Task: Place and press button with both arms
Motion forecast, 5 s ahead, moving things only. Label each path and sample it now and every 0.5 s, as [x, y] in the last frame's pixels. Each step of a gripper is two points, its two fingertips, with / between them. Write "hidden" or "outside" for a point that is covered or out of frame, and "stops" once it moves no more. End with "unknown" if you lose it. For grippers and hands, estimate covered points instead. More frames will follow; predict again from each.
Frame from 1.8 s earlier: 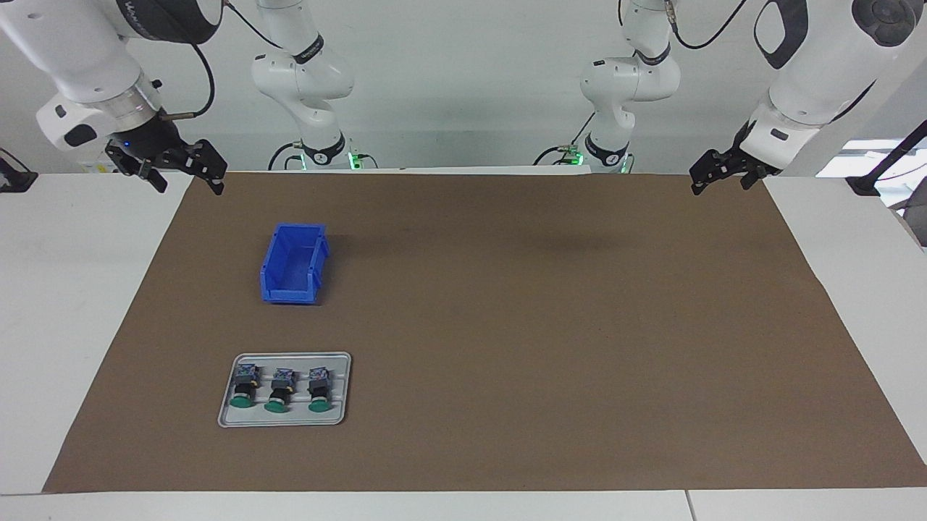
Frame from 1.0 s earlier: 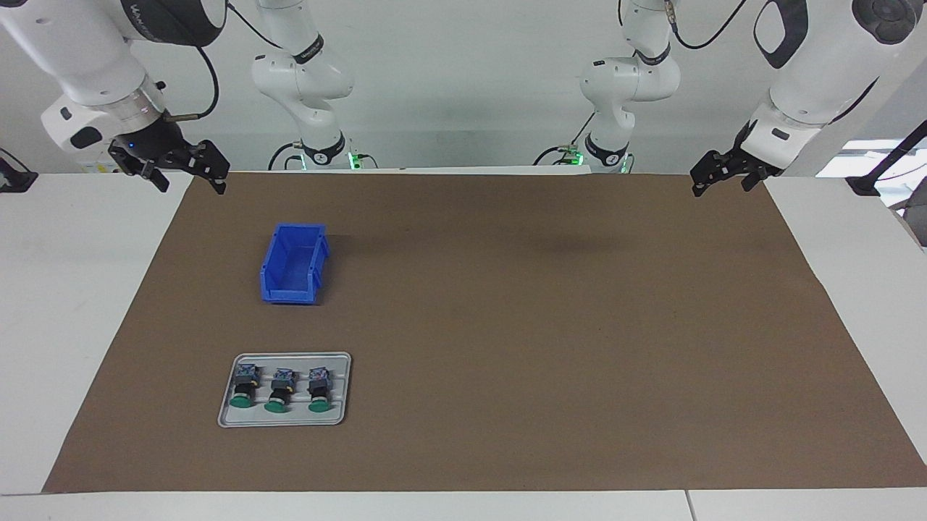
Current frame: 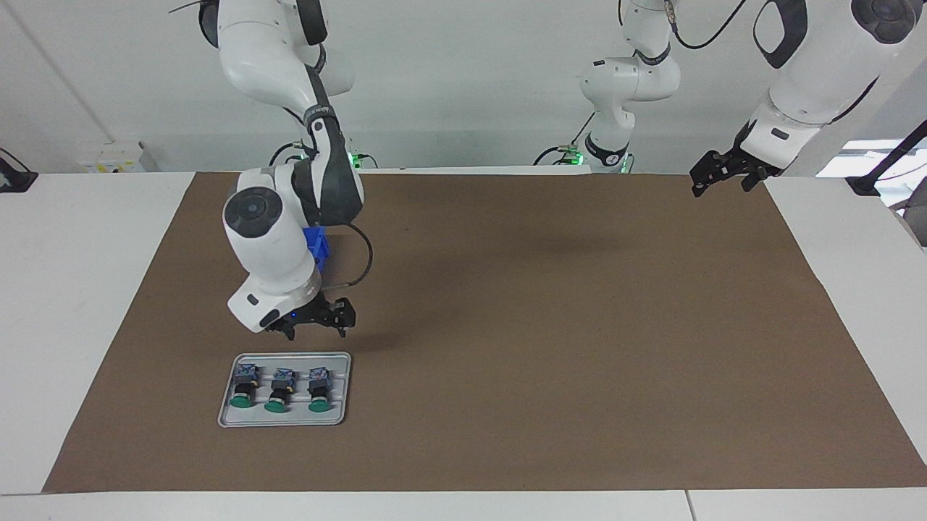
green-capped push button: [319, 389] [319, 389] [319, 389] [319, 389] [322, 389] [352, 355] [390, 309] [429, 283] [448, 279] [454, 288] [455, 288]
robot's right gripper: [294, 337]/[341, 335] [295, 371]/[340, 368] [300, 382]/[340, 379] [300, 390]/[336, 386] [309, 392]/[329, 389] [308, 381]/[328, 378] [360, 307]/[381, 308] [426, 275]/[443, 283] [447, 266]/[453, 282] [452, 282]/[452, 297] [455, 277]/[457, 299]

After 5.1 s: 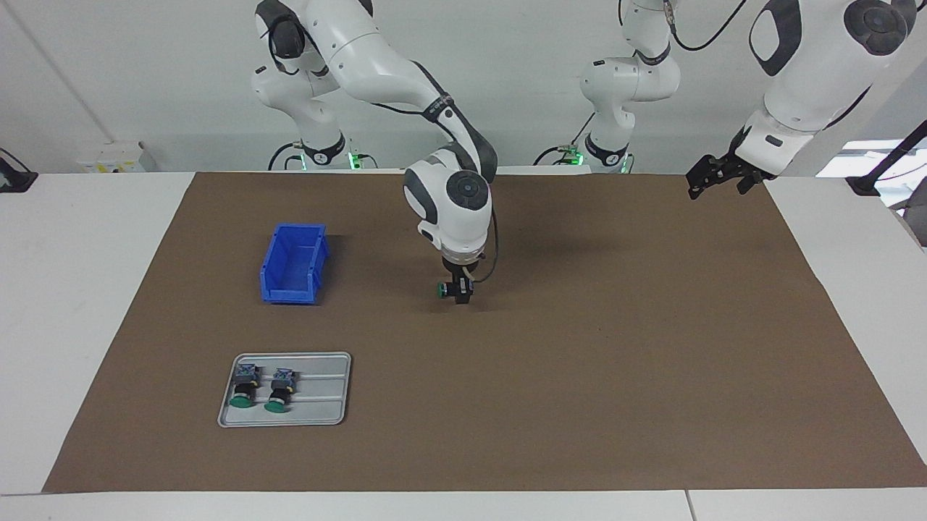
robot's left gripper: [696, 194]/[740, 189] [695, 195]/[739, 188] [670, 203]/[711, 190] [596, 229]/[622, 201] [534, 260]/[545, 226] [473, 275]/[479, 241] [458, 298]/[461, 264] [450, 300]/[452, 267] [449, 303]/[450, 272] [449, 301]/[449, 282] [450, 299]/[449, 287]
robot's right gripper: [455, 274]/[459, 300] [408, 260]/[422, 295] [283, 229]/[318, 255] [190, 199]/[240, 207] [179, 183]/[233, 185] [176, 184]/[230, 185] [162, 183]/[214, 185] stops

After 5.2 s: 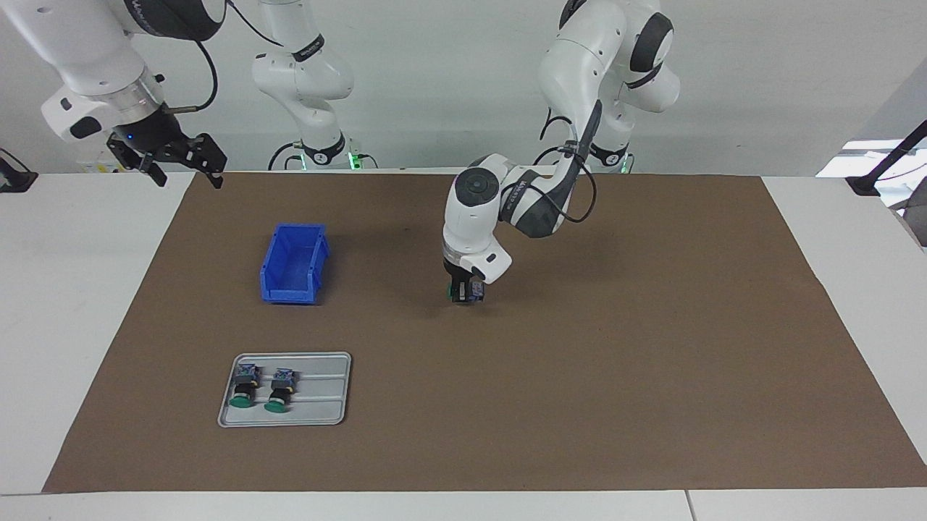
green-capped push button: [465, 291] [505, 288] [504, 286] [520, 285] [526, 281] [532, 282] [528, 282] [526, 282] [525, 282] [519, 281] [515, 281]
robot's left gripper: [456, 301]/[455, 289] [497, 297]/[495, 285] [495, 295]/[493, 283] [514, 292]/[511, 280] [520, 287]/[518, 275] [528, 285]/[525, 273] [526, 292]/[522, 279] [524, 287]/[520, 276] [522, 289]/[518, 277] [516, 288]/[513, 276] [512, 286]/[508, 275]

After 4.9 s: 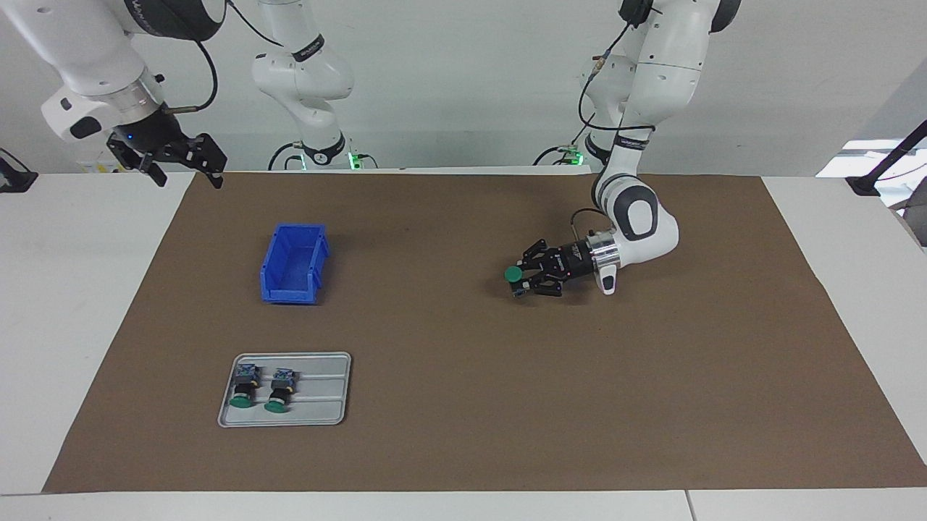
robot's left gripper: [513, 287]/[509, 275] [509, 288]/[506, 276] [513, 292]/[507, 274] [522, 299]/[511, 266] [527, 295]/[516, 263] [545, 283]/[533, 250] [553, 268]/[548, 238] [568, 260]/[581, 237] [549, 253]/[566, 240] [536, 259]/[541, 256] [521, 271]/[524, 270]

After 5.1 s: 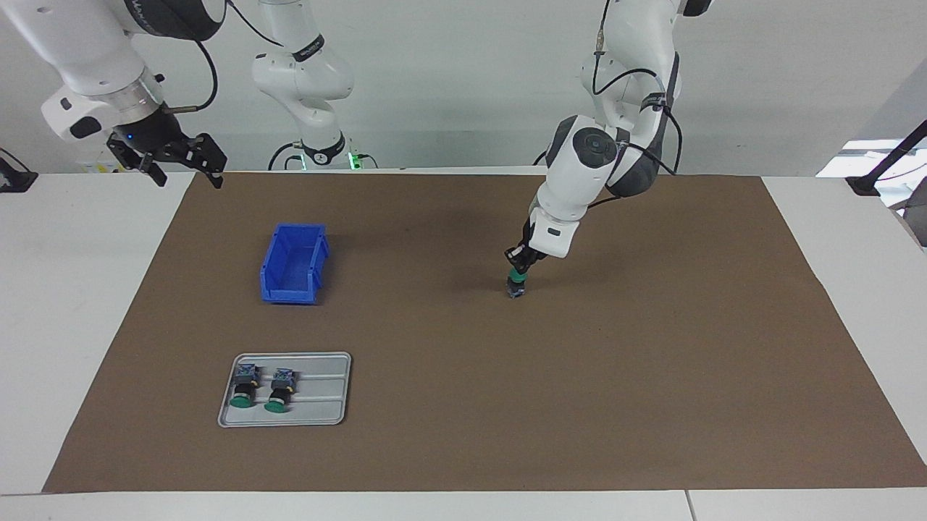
robot's left gripper: [520, 272]/[522, 271] [518, 273]/[520, 272] [519, 275]/[521, 274] [519, 275]/[521, 274] [527, 274]/[537, 269] [581, 268]/[611, 252] [667, 242]/[701, 230] [707, 201]/[745, 192] [715, 199]/[754, 189] [718, 205]/[758, 195] [718, 206]/[760, 195]
robot's right gripper: [165, 182]/[217, 184] [165, 182]/[217, 184] [165, 182]/[217, 184] [165, 182]/[217, 184] [165, 182]/[217, 184] [165, 182]/[217, 184] [197, 187]/[249, 182] [389, 214]/[436, 203] [507, 260]/[544, 247] [504, 283]/[538, 270] [505, 284]/[527, 275]

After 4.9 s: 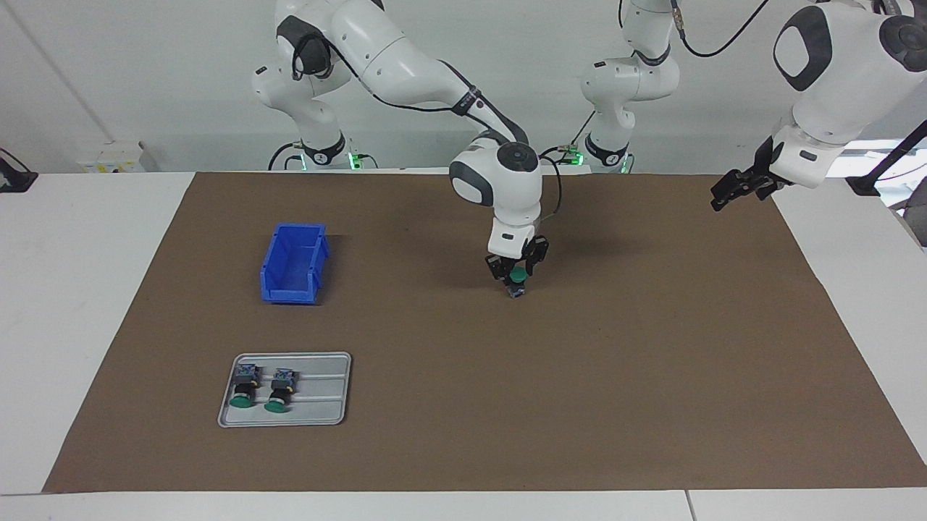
green-capped push button: [516, 282] [500, 284] [413, 289] [292, 260] [275, 267] [285, 273] [290, 281] stops
robot's right gripper: [505, 284]/[527, 275] [501, 286]/[513, 282] [385, 283]/[401, 281] [270, 257]/[286, 255] [273, 265]/[288, 263] [282, 272]/[296, 270] [282, 273]/[300, 271] [282, 265]/[300, 262] [246, 220]/[288, 214] [171, 175]/[228, 173] [172, 182]/[228, 181]

